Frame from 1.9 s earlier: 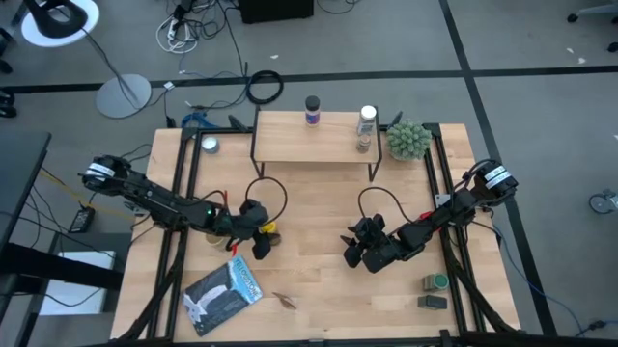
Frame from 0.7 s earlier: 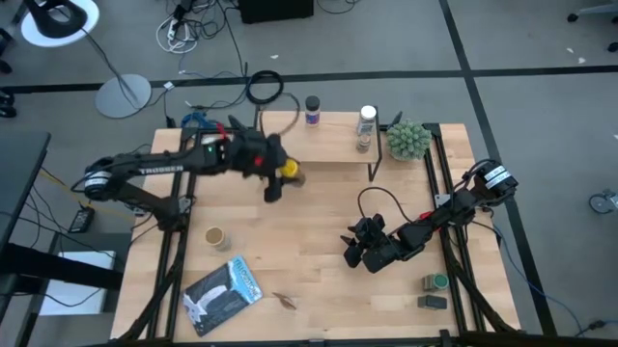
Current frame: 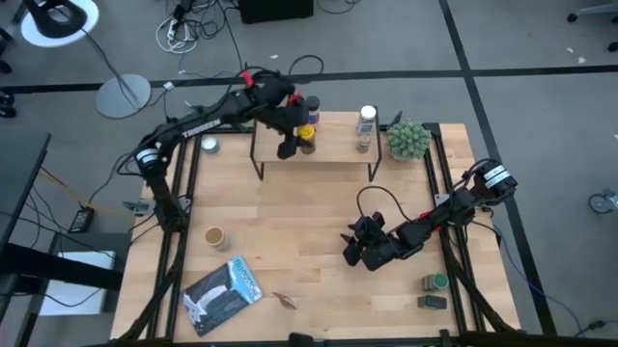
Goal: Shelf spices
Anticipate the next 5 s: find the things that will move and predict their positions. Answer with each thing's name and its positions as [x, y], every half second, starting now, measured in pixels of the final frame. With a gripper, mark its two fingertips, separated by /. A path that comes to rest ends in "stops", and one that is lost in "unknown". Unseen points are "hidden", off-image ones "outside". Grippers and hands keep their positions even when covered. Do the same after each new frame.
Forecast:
robot's left gripper: [313, 131]/[311, 145] [315, 124]/[314, 137] [315, 122]/[315, 135] [316, 123]/[317, 136] [315, 121]/[316, 136] [315, 118]/[317, 133] [311, 112]/[312, 127] [297, 120]/[296, 131] [275, 154]/[275, 155] [251, 179]/[251, 179] [249, 213]/[249, 213]

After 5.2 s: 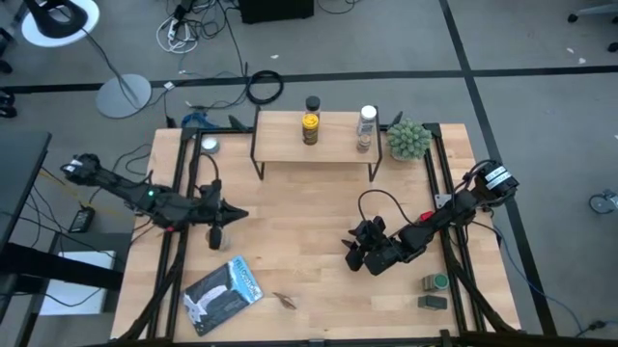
robot's left gripper: [248, 213]/[248, 213] [249, 212]/[249, 213] [248, 208]/[249, 212] [249, 214]/[248, 218] [248, 218]/[248, 222] [238, 208]/[237, 211] [232, 208]/[232, 212] [243, 206]/[244, 217] [219, 209]/[220, 214] [199, 228]/[199, 228] [206, 237]/[206, 237]
robot's right gripper: [342, 240]/[348, 232] [340, 236]/[347, 228] [329, 242]/[334, 233] [319, 251]/[322, 242] [311, 247]/[314, 237] [274, 235]/[276, 226] [267, 237]/[268, 227] [282, 239]/[283, 229] [295, 244]/[297, 235] [309, 246]/[313, 237] [323, 239]/[327, 231]

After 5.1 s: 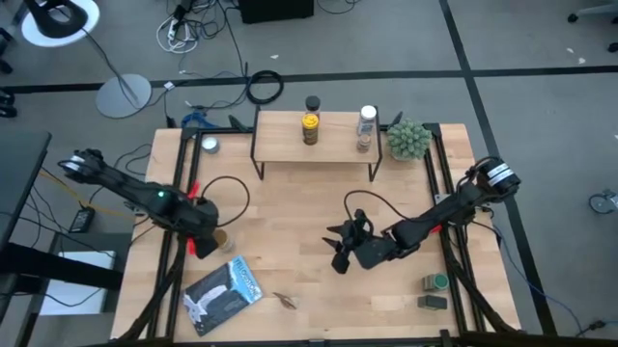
tan-lid spice jar: [223, 241] [246, 239] [283, 216] [296, 205] stops
robot's left gripper: [206, 238]/[206, 238] [234, 245]/[234, 245] [269, 237]/[269, 237] [276, 225]/[276, 225] [265, 221]/[265, 221] stops
robot's right gripper: [323, 238]/[327, 230] [322, 238]/[326, 229] [321, 239]/[325, 230] [329, 236]/[334, 228] [337, 239]/[342, 232] [325, 225]/[334, 214] [310, 224]/[323, 207] [295, 225]/[305, 206] [289, 216]/[299, 198] [286, 212]/[293, 198] [284, 216]/[291, 201]

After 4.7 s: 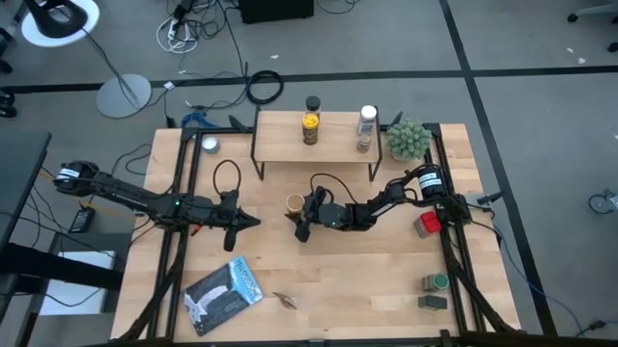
tan-lid spice jar: [295, 206] [296, 208] [299, 211] [299, 218] stops
robot's left gripper: [260, 223]/[260, 223] [262, 221]/[262, 221] [263, 208]/[262, 219] [264, 206]/[263, 219] [269, 205]/[268, 218] [268, 201]/[268, 215] [271, 197]/[271, 220] [272, 197]/[272, 219] [292, 202]/[292, 227] [302, 207]/[302, 230] [302, 208]/[302, 227]
robot's right gripper: [285, 215]/[292, 200] [286, 216]/[292, 200] [289, 222]/[294, 204] [288, 234]/[290, 216] [288, 234]/[290, 216] [288, 235]/[290, 217] [288, 236]/[291, 218] [286, 229]/[288, 212] [286, 231]/[287, 213] stops

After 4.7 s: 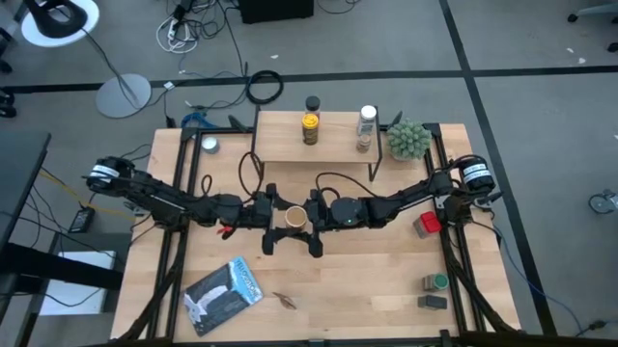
tan-lid spice jar: [295, 219] [295, 219] [295, 219] [298, 216] [300, 214] [300, 214] [293, 208] [279, 169] [270, 126] [277, 105] [275, 106]
robot's left gripper: [303, 208]/[302, 228] [303, 207]/[302, 227] [302, 207]/[302, 227] [302, 206]/[303, 226] [302, 203]/[303, 223] [302, 204]/[303, 223] [298, 198]/[299, 217] [277, 154]/[281, 173] [272, 111]/[276, 127] [280, 88]/[283, 101] [277, 94]/[281, 107]
robot's right gripper: [286, 235]/[287, 217] [286, 236]/[287, 217] [286, 237]/[287, 216] [294, 230]/[297, 207] [300, 229]/[304, 206] [303, 228]/[306, 205] [323, 230]/[327, 207] [332, 241]/[339, 218] [334, 243]/[342, 222] [334, 241]/[342, 220] [334, 233]/[344, 213]

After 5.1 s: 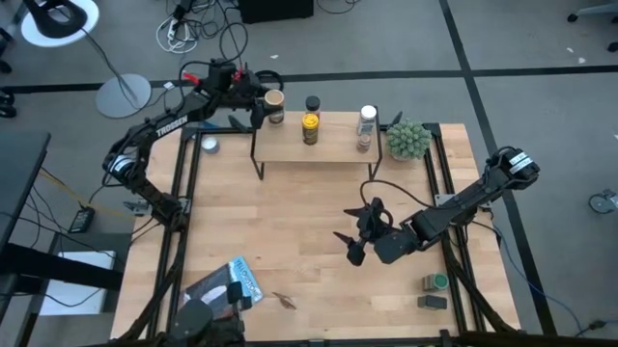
robot's left gripper: [277, 95]/[281, 108] [279, 96]/[282, 110] [278, 98]/[282, 112] [277, 96]/[282, 109] [277, 95]/[283, 108] [278, 98]/[285, 113] [279, 96]/[285, 112] [279, 86]/[286, 103] [280, 76]/[287, 90] [289, 104]/[287, 122] [266, 150]/[267, 171]
robot's right gripper: [334, 232]/[344, 212] [333, 220]/[345, 202] stops

